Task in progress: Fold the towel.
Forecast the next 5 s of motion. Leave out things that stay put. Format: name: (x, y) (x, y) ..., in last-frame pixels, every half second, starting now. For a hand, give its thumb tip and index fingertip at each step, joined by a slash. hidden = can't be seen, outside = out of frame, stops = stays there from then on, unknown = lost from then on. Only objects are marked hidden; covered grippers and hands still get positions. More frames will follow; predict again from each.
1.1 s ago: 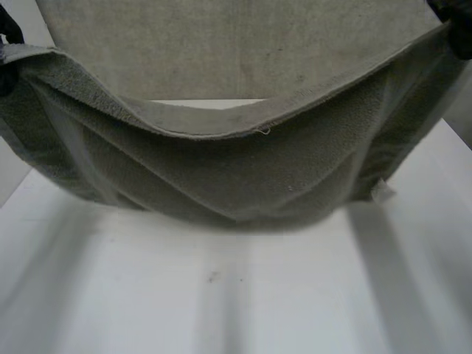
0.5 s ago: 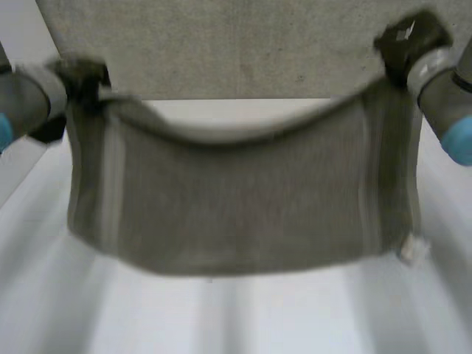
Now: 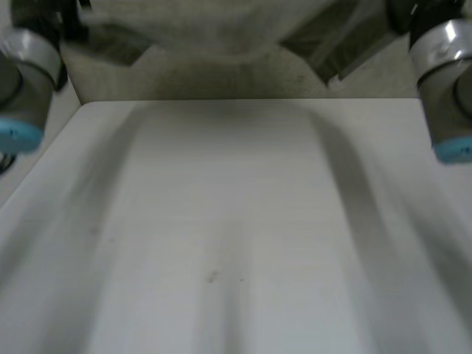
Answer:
gray towel: (240, 26) (232, 180) (243, 214) (240, 217) (232, 212) (258, 215) (284, 219) (279, 222) (254, 225) (256, 227) (223, 235)
left robot hand: (80, 36)/(86, 9) (96, 209)/(107, 192) (84, 212)/(100, 189) (89, 200)/(101, 162) (98, 184)/(104, 128) (111, 177)/(116, 111) (124, 170)/(129, 94) (149, 174)/(156, 98) (183, 186)/(193, 114) (195, 247)/(205, 178) (127, 216)/(127, 135)
right robot hand: (398, 27)/(390, 4) (377, 209)/(355, 186) (400, 206)/(372, 181) (390, 185)/(364, 147) (372, 160)/(350, 107) (388, 157)/(369, 112) (404, 154)/(388, 116) (373, 175)/(355, 132) (311, 213)/(288, 156) (328, 231)/(309, 190) (202, 237)/(182, 255)

